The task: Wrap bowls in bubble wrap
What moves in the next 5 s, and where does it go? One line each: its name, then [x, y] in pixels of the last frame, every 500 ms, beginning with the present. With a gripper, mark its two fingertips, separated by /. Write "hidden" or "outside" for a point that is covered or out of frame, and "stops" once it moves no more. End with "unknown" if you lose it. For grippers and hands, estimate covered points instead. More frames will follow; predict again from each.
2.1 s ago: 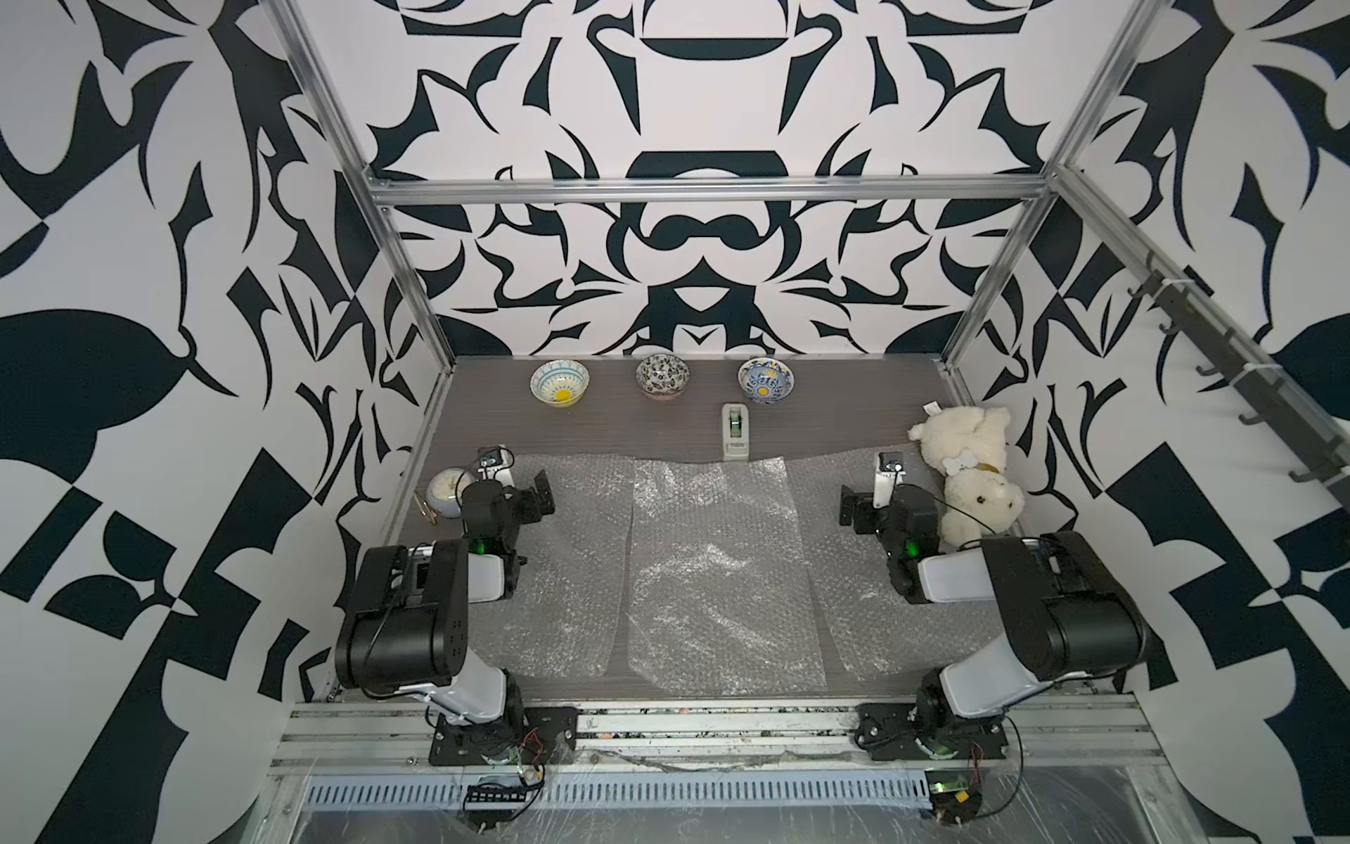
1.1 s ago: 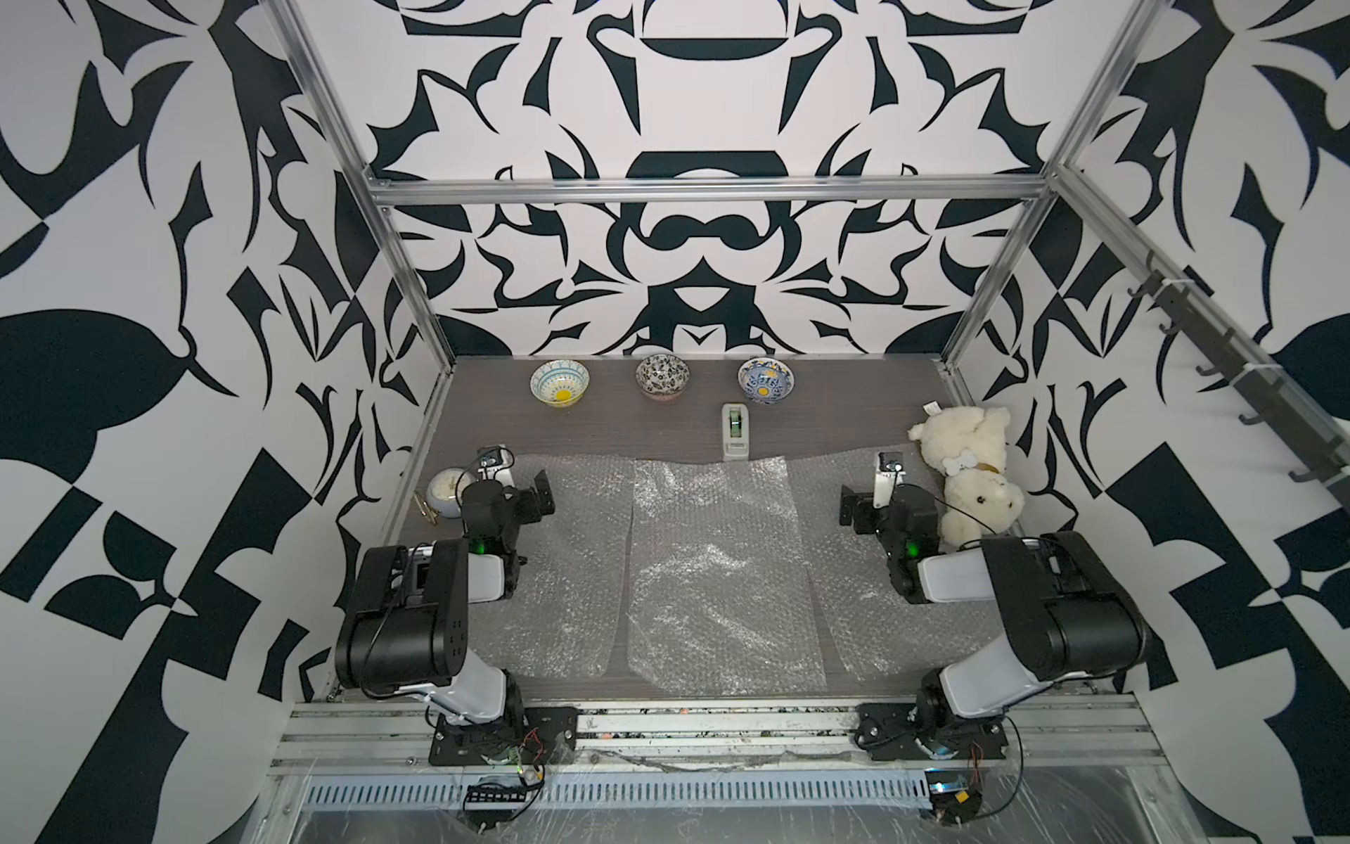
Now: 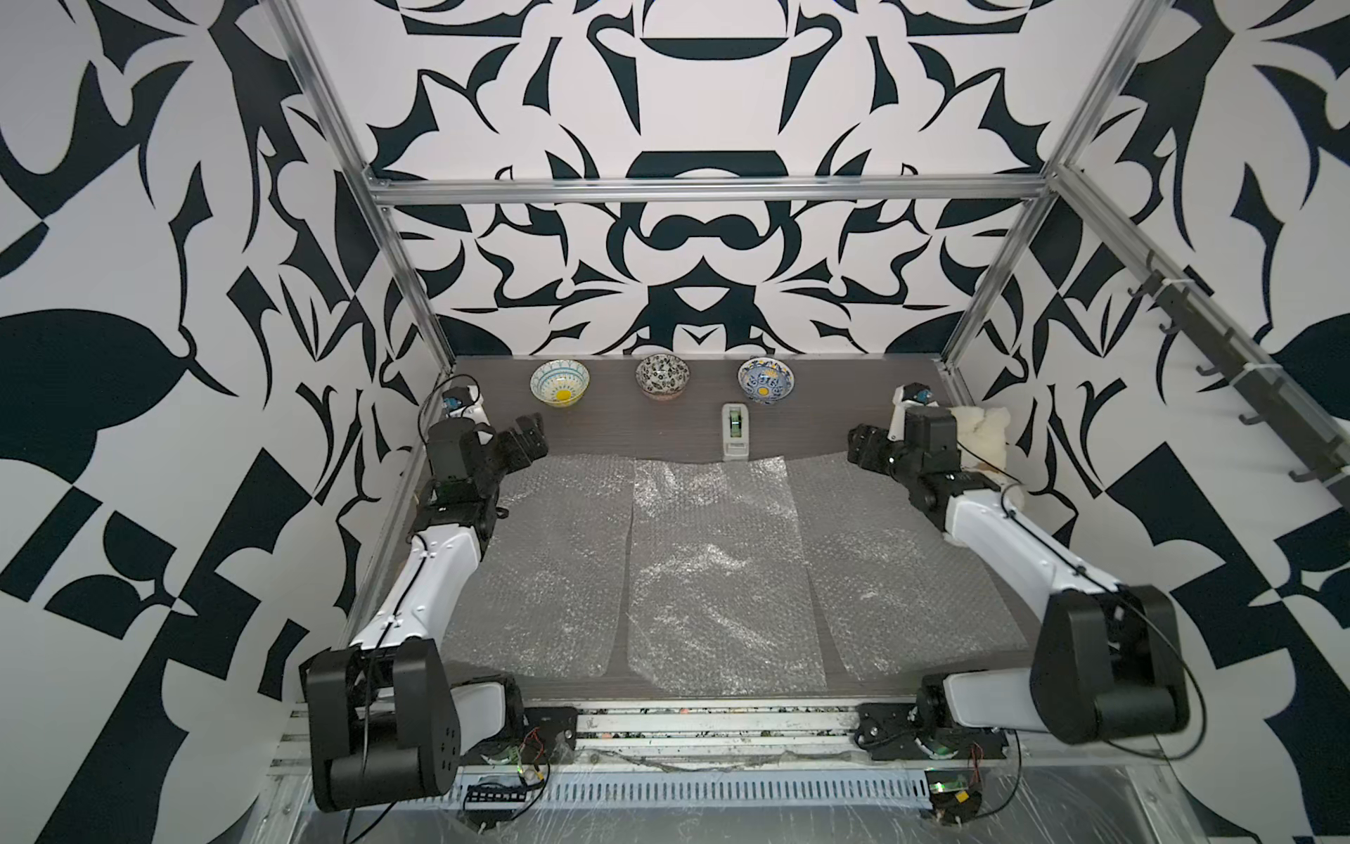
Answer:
blue patterned bowl: [766, 380] [766, 380] [766, 380] [769, 379] [768, 373] [746, 437] [722, 531] stops
robot's left gripper: [491, 436]/[540, 417] [581, 467]/[615, 448] [597, 492]/[630, 473] [599, 493]/[631, 475] [600, 499]/[632, 479] [605, 499]/[635, 478] [620, 501]/[649, 480] [628, 497]/[657, 478] [648, 501]/[681, 491] [658, 533]/[692, 528] [666, 542]/[699, 539]
robot's right gripper: [852, 434]/[888, 444] [797, 388]/[814, 398] [783, 386]/[797, 396] [784, 393]/[785, 394] [791, 368]/[792, 369] [748, 453]/[750, 453] [746, 531]/[748, 531] [741, 537]/[743, 537] [751, 504]/[766, 504] [775, 484]/[790, 486] [776, 481]/[793, 481]

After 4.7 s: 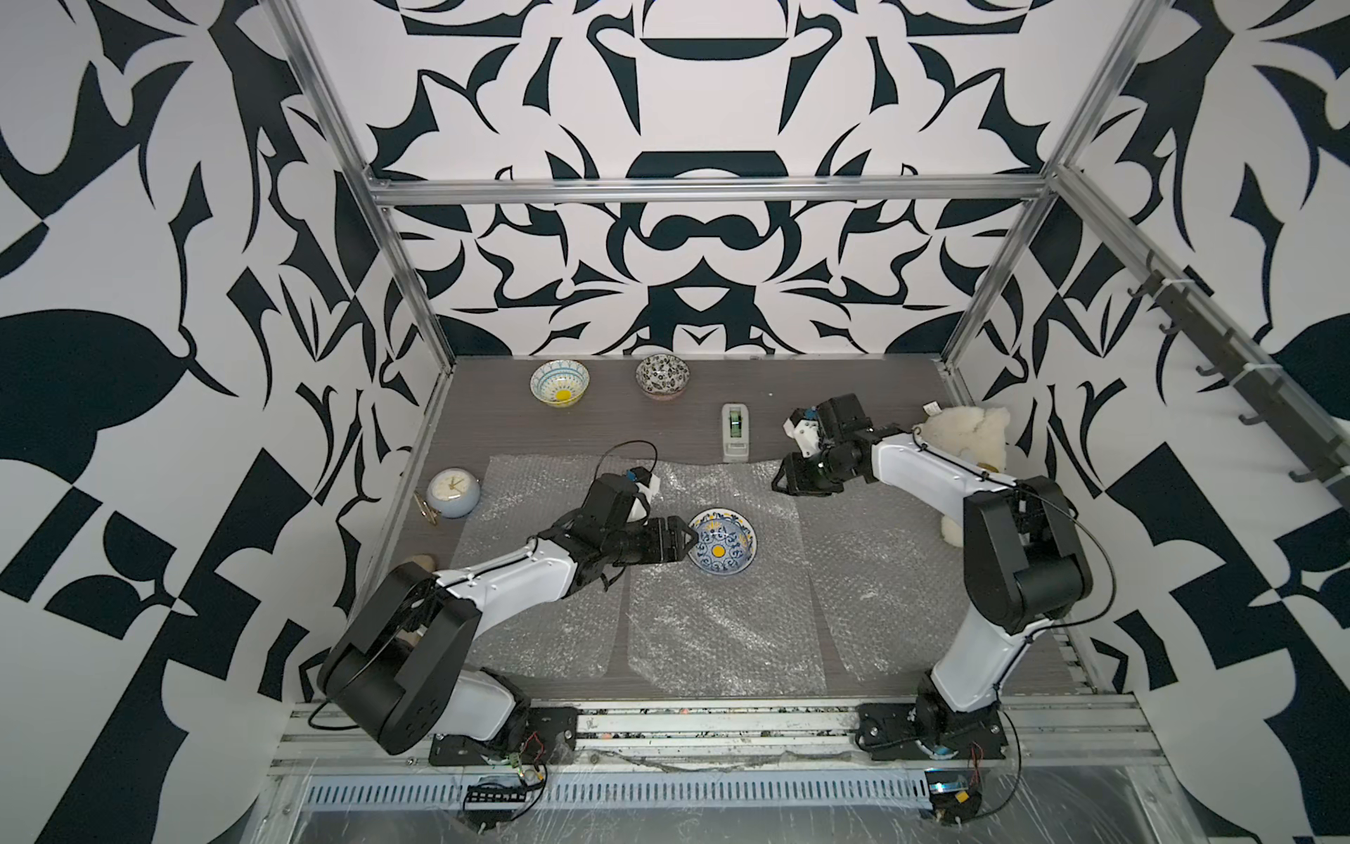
robot's left gripper: [663, 542]/[697, 538] [667, 542]/[700, 538] [669, 541]/[700, 537] [660, 532]/[693, 525] [664, 536]/[699, 529] [670, 557]/[704, 551] [673, 554]/[705, 547] [674, 553]/[704, 547] [658, 535]/[688, 529] [613, 502]/[644, 485] [629, 472]/[648, 453]
robot's right gripper: [773, 486]/[788, 487] [773, 472]/[790, 472] [775, 473]/[775, 473] [734, 499]/[734, 499] [716, 563]/[716, 563] [708, 562]/[715, 561] [740, 506]/[752, 506] [732, 538]/[754, 529] [738, 537]/[753, 528] [747, 522]/[760, 514] [743, 519]/[757, 511]

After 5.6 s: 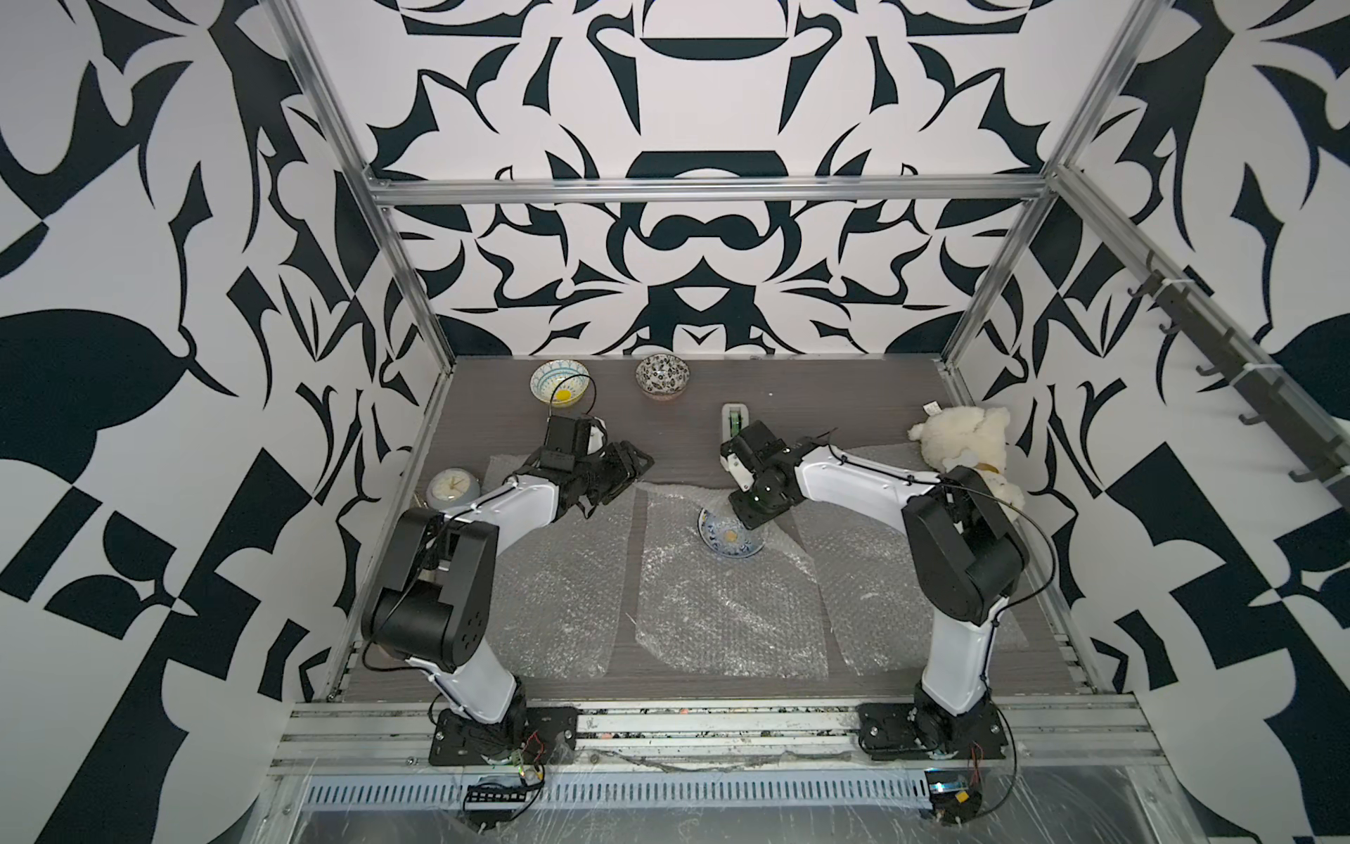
robot's left gripper: [631, 479]/[652, 461] [627, 489]/[650, 473] [641, 477]/[648, 472] [650, 466]/[651, 465] [695, 478]/[696, 477] [723, 512]/[724, 511] [729, 528]/[729, 527] [726, 531]/[727, 530] [726, 529]/[727, 528] [725, 529]/[726, 528] [711, 518]/[726, 510]
robot's right gripper: [743, 517]/[757, 510] [742, 517]/[756, 509] [743, 516]/[754, 510] [739, 507]/[742, 505] [736, 503]/[738, 502] [734, 505]/[736, 504] [733, 509]/[740, 507] [739, 514]/[755, 511] [733, 498]/[733, 497] [711, 512]/[711, 512] [718, 512]/[718, 512]

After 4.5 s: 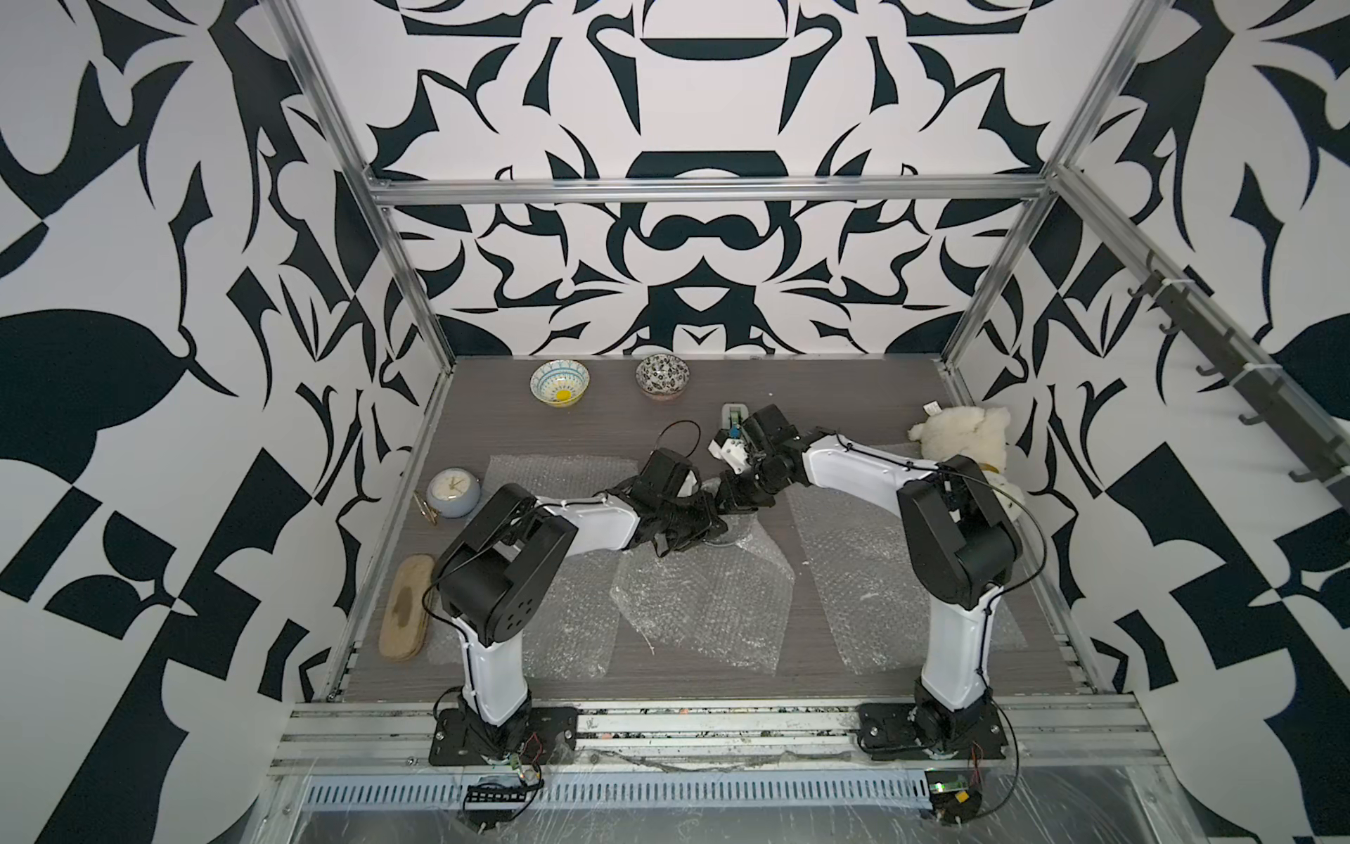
bubble wrap sheet: [709, 578] [709, 578] [709, 577] [709, 576] [710, 574] [722, 567] [736, 546] stops
robot's left gripper: [725, 529]/[726, 528] [709, 516]/[725, 508] [648, 523]/[670, 510] [600, 561]/[631, 543] [611, 572]/[629, 562] [646, 525]/[653, 522] [710, 464]/[717, 461] [722, 464]/[729, 461] [734, 471]/[740, 468] [740, 485]/[746, 482] [739, 483]/[751, 478]
robot's right gripper: [710, 512]/[710, 512] [718, 512]/[718, 512] [721, 510]/[721, 510] [722, 508]/[722, 508] [722, 507]/[722, 507] [722, 508]/[722, 508] [721, 508]/[721, 508] [720, 510]/[721, 510] [738, 498]/[738, 498] [751, 486]/[751, 486] [739, 511]/[739, 511]

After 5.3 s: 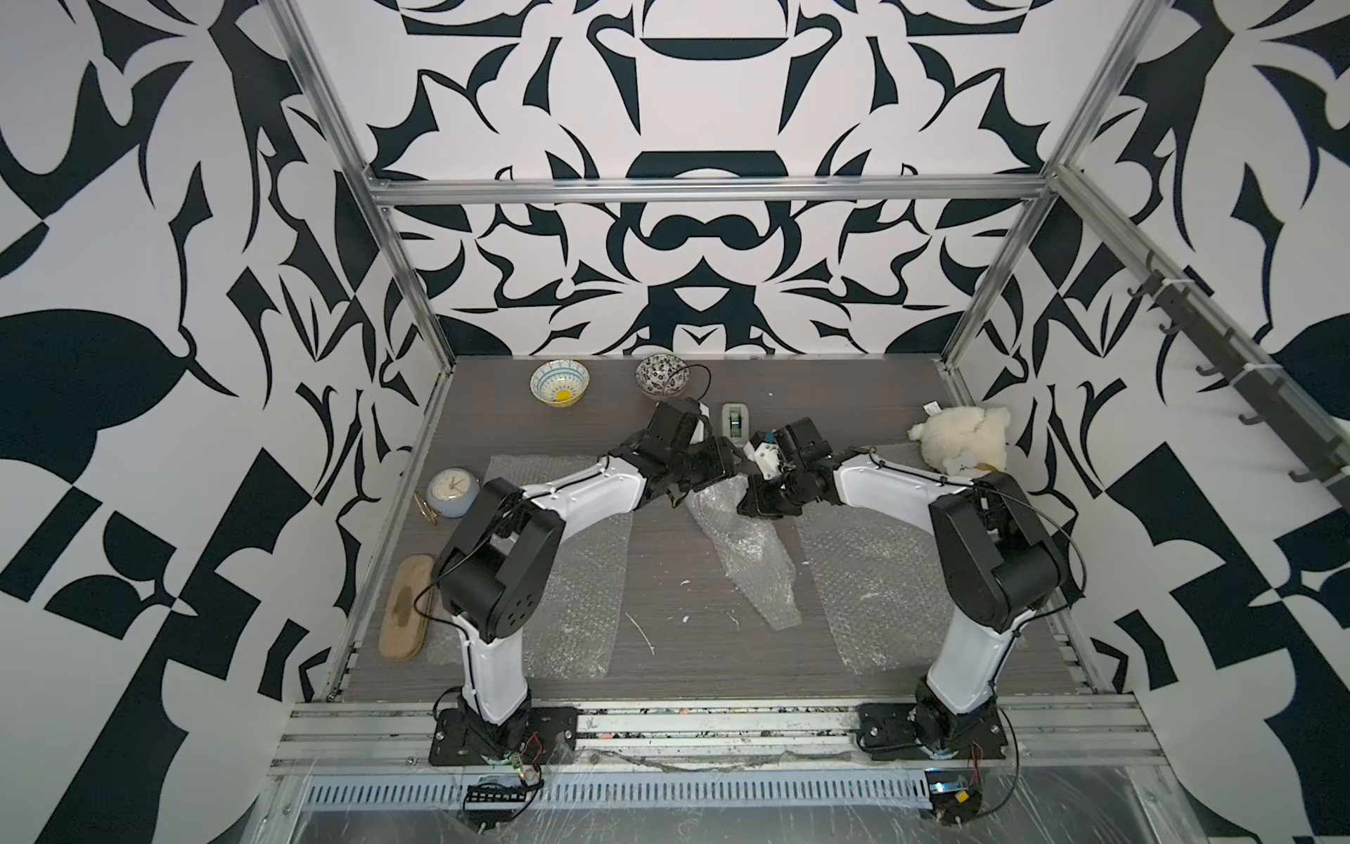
bubble wrap sheet: [745, 544] [746, 542] [745, 540] [738, 537] [736, 536] [736, 537] [736, 538] [736, 538] [745, 523] [747, 512] [747, 503]
robot's left gripper: [725, 469]/[746, 460] [686, 509]/[713, 493] [704, 510]/[724, 496] [694, 509]/[713, 499] [687, 507]/[708, 498] [686, 509]/[708, 499] [687, 509]/[708, 499] [688, 509]/[709, 500] [695, 512]/[717, 505] stops
robot's right gripper: [740, 510]/[740, 510] [730, 511]/[730, 511] [724, 511]/[724, 511] [736, 503]/[742, 505] [763, 538]/[778, 537] [763, 607]/[784, 602] [768, 609]/[795, 605] [772, 603]/[775, 603] [774, 540]/[774, 540] [740, 482]/[740, 482] [720, 479]/[720, 479]

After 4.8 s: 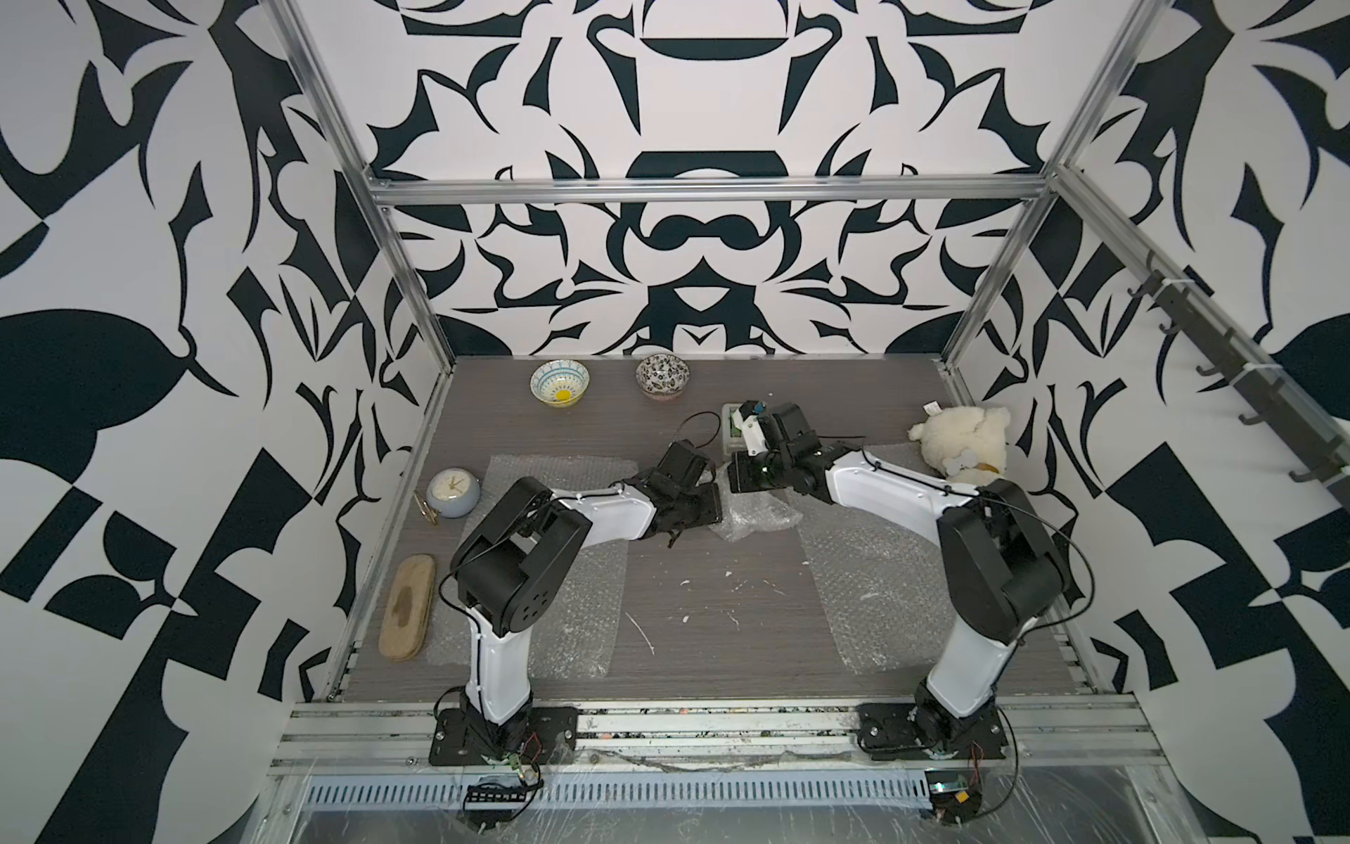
bubble wrap sheet: [749, 504] [744, 500] [741, 505] [739, 515] [741, 518] [740, 518] [735, 514] [730, 511] [724, 511] stops
robot's left gripper: [704, 512]/[726, 507] [692, 514]/[718, 509] [673, 521]/[713, 503] [687, 521]/[718, 496] [704, 528]/[729, 507] [698, 518]/[715, 509] [691, 506]/[711, 502] [694, 504]/[713, 502] [688, 504]/[713, 501] [668, 499]/[700, 489] [678, 524]/[706, 506]
robot's right gripper: [727, 473]/[727, 473] [717, 482]/[717, 482] [717, 486]/[717, 486] [720, 501]/[720, 501] [723, 501]/[723, 501] [728, 500]/[736, 501] [741, 491]/[768, 491] [720, 492]/[752, 492] [726, 492]/[736, 493] [738, 503]/[742, 503] [732, 506]/[737, 507]

